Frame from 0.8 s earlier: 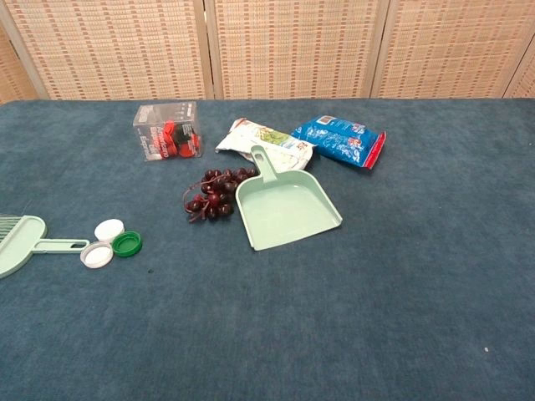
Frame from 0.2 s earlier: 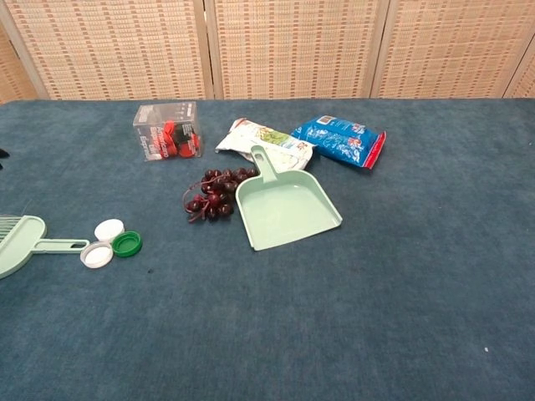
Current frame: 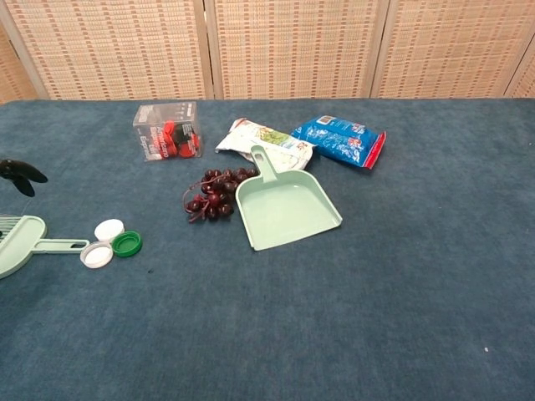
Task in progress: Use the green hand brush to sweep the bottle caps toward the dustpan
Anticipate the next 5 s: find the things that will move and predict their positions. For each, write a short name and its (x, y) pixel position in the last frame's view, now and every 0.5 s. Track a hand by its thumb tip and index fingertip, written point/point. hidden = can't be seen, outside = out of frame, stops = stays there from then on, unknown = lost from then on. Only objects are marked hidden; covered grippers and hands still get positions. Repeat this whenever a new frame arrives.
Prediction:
green hand brush: (20, 243) (20, 243) (20, 243) (18, 244) (16, 244) (19, 235) (52, 200) (62, 205) (83, 210) (124, 217) (151, 212)
white bottle cap: (110, 231) (110, 231) (110, 231) (110, 231) (110, 231) (110, 231) (110, 231) (110, 231) (120, 231) (152, 230) (175, 226)
green bottle cap: (126, 244) (126, 244) (126, 244) (126, 244) (126, 244) (126, 244) (126, 244) (126, 244) (137, 244) (162, 245) (174, 246)
translucent white bottle cap: (96, 255) (96, 255) (96, 255) (96, 255) (96, 255) (96, 255) (96, 255) (96, 255) (108, 257) (139, 263) (158, 268)
black and silver robot hand: (2, 233)/(47, 180) (39, 254)/(74, 206) (57, 263)/(82, 229) (54, 259)/(68, 240) (52, 258)/(61, 241) (56, 239)/(63, 221) (48, 161)/(48, 147) (54, 165)/(53, 151) (74, 170)/(74, 159) (123, 178)/(129, 173) (160, 176)/(170, 174)

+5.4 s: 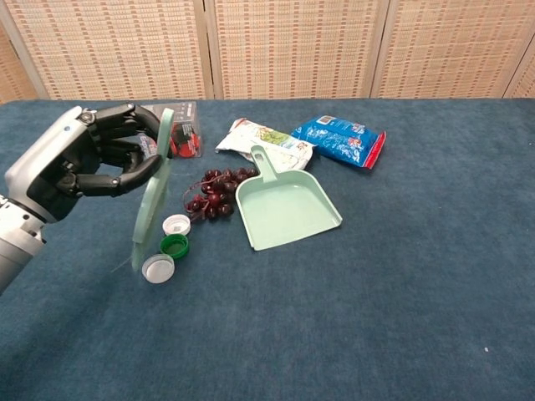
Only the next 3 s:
green hand brush: (151, 194) (147, 232) (185, 239) (157, 211) (57, 219) (37, 247) (40, 248)
green bottle cap: (174, 246) (179, 247) (200, 249) (212, 251) stops
translucent white bottle cap: (158, 268) (164, 269) (191, 274) (204, 276) stops
black and silver robot hand: (160, 159)/(170, 156) (161, 197)/(168, 193) (202, 209)/(209, 198) (179, 188)/(184, 171) (92, 217)/(101, 199) (65, 242)/(87, 199) (56, 230)/(86, 151)

